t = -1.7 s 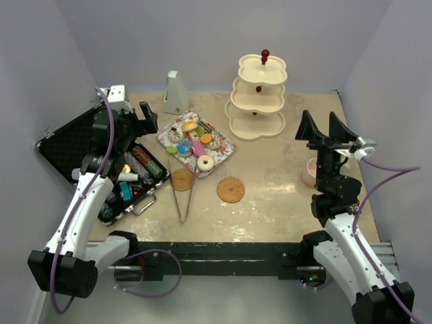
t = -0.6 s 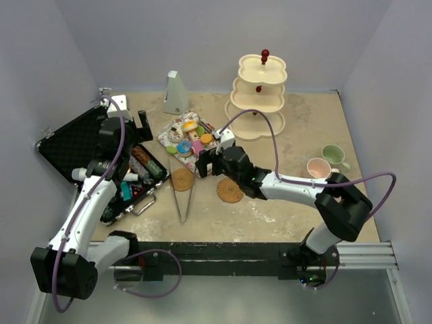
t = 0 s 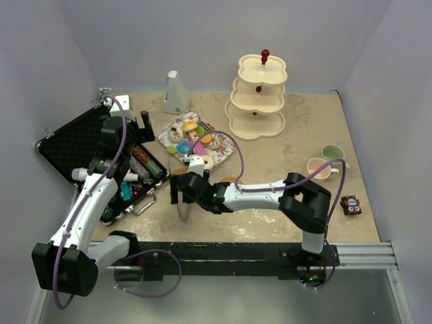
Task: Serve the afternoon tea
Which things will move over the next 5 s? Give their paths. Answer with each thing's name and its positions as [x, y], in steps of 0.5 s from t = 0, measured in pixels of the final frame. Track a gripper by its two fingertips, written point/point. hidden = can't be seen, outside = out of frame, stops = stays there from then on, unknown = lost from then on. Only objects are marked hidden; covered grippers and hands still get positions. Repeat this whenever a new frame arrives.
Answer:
metal tongs: [183, 189] [183, 189] [184, 189] [185, 189] [199, 168] [208, 158] [213, 166] [216, 175] [217, 177] stops
robot's left gripper: [124, 127]/[150, 125] [125, 127]/[150, 125] [125, 127]/[151, 125] [127, 129]/[152, 127] [128, 130]/[153, 128] [130, 130]/[154, 128] [131, 130]/[156, 128] stops
robot's right gripper: [172, 192]/[194, 188] [173, 197]/[195, 192] [175, 197]/[196, 191] [185, 197]/[197, 193] [197, 169]/[207, 166] [201, 167]/[210, 163] [213, 175]/[222, 172] [213, 180]/[225, 177] [215, 181]/[227, 179] stops

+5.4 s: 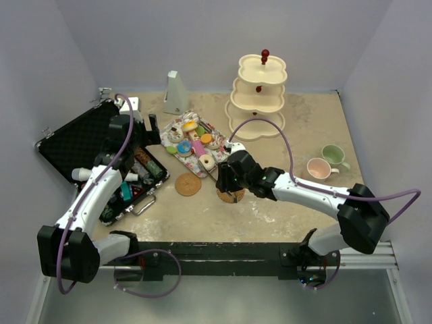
metal tongs: [219, 179] [219, 164] [234, 147] [246, 141] [252, 141] [256, 140] [255, 138] [248, 137] [224, 146] [209, 136] [199, 138]
cream ring donut: [207, 163] [206, 146] [223, 126] [239, 122] [248, 123] [253, 122] [252, 123] [252, 123] [252, 123] hidden [252, 123]
robot's left gripper: [134, 131]/[158, 130] [134, 131]/[158, 130] [133, 132]/[157, 130] [132, 100]/[158, 98] [133, 112]/[158, 110] stops
robot's right gripper: [218, 185]/[227, 183] [218, 174]/[226, 172] [231, 153]/[240, 152] [247, 145]/[255, 146] [250, 147]/[259, 148] [251, 144]/[262, 145] [249, 144]/[262, 145] [243, 143]/[256, 143] [222, 156]/[232, 154] [205, 142]/[217, 141] [197, 145]/[209, 143]

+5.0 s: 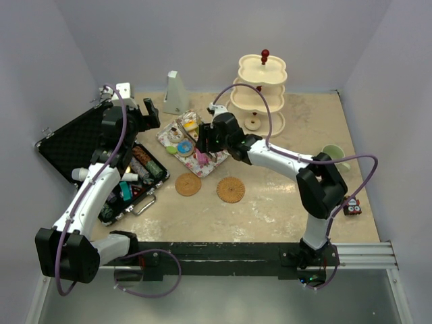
metal tongs: [198, 138] [200, 138] [200, 138] [200, 138] [201, 131] [214, 123] [230, 126] [233, 125] [234, 126] [240, 127] [242, 127]
yellow-topped pastry: [190, 126] [191, 126] [191, 125] [191, 125] [192, 115] [206, 104] [224, 108] [227, 107] [228, 108] [235, 110] [239, 111]
robot's right gripper: [197, 145]/[209, 143] [198, 145]/[209, 143] [197, 146]/[208, 144] [198, 147]/[206, 145] [198, 136]/[206, 135] [214, 132]/[222, 131] [229, 131]/[237, 131] [229, 131]/[236, 131] [231, 131]/[238, 131] [237, 130]/[244, 131] [240, 130]/[247, 131]

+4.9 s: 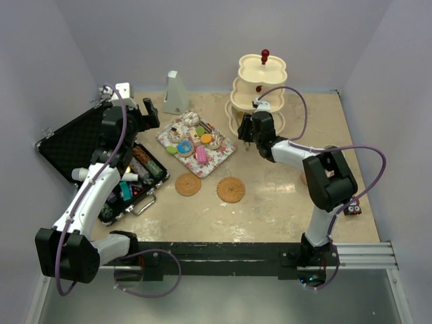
metal tongs: [242, 127] [243, 127] [244, 127] [244, 128] [231, 136] [221, 143] [220, 147] [219, 152] [219, 153] [219, 150] [219, 134]
orange macaron: [206, 138] [206, 138] [206, 138] [206, 138] [206, 138] [206, 138] [206, 138] [206, 138] [207, 138] [206, 134] [205, 114]
robot's right gripper: [239, 130]/[246, 131] [240, 131]/[247, 132] [239, 132]/[251, 132] [241, 131]/[252, 131] [227, 142]/[238, 140] [208, 146]/[218, 144] [214, 153]/[224, 151] [218, 160]/[227, 158] [217, 162]/[227, 160] [219, 162]/[226, 160] [218, 147]/[225, 146]

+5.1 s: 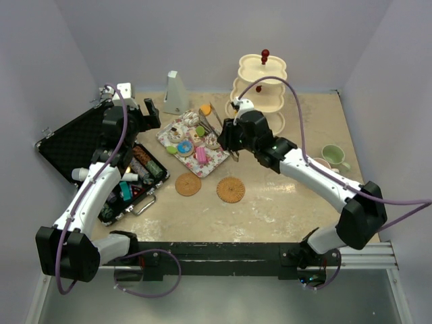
metal tongs: [219, 130] [247, 96] [260, 91] [261, 91] [261, 90] [230, 101] [219, 132] [213, 149] [211, 150] [210, 148] [216, 131]
orange macaron: [205, 109] [237, 68] [251, 62] [251, 67] [251, 74] stops
beige cake slice: [194, 138] [194, 138] [194, 138] [194, 138] [194, 138] [194, 138] [194, 138] [195, 137] [195, 137] [194, 134] [198, 108]
robot's right gripper: [219, 139]/[227, 137] [257, 95]/[265, 96] [259, 101]/[267, 101] [258, 100]/[266, 100] [256, 98]/[267, 98] [228, 112]/[237, 110] [216, 155]/[224, 153] [211, 157]/[219, 155] [211, 159]/[218, 157] [211, 159]/[216, 158] [216, 134]/[221, 134]

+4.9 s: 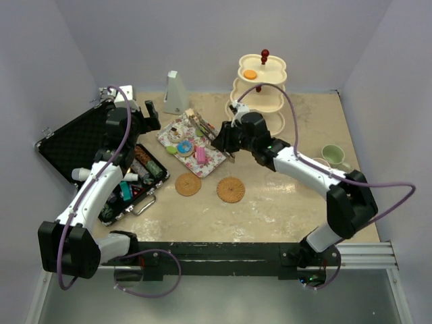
metal tongs: [211, 136] [246, 110] [256, 114] [261, 116] [260, 114] [260, 113] [244, 127] [224, 150] [217, 165] [215, 172] [212, 175]
beige cake slice: [192, 115] [231, 82] [242, 90] [250, 94] stops
robot's right gripper: [213, 143]/[218, 142] [249, 118]/[254, 118] [260, 119]/[265, 119] [260, 121]/[265, 122] [258, 120]/[267, 120] [259, 118]/[268, 118] [241, 135]/[249, 133] [218, 168]/[227, 168] [213, 172]/[222, 173] [211, 178]/[220, 178] [209, 181]/[218, 182]

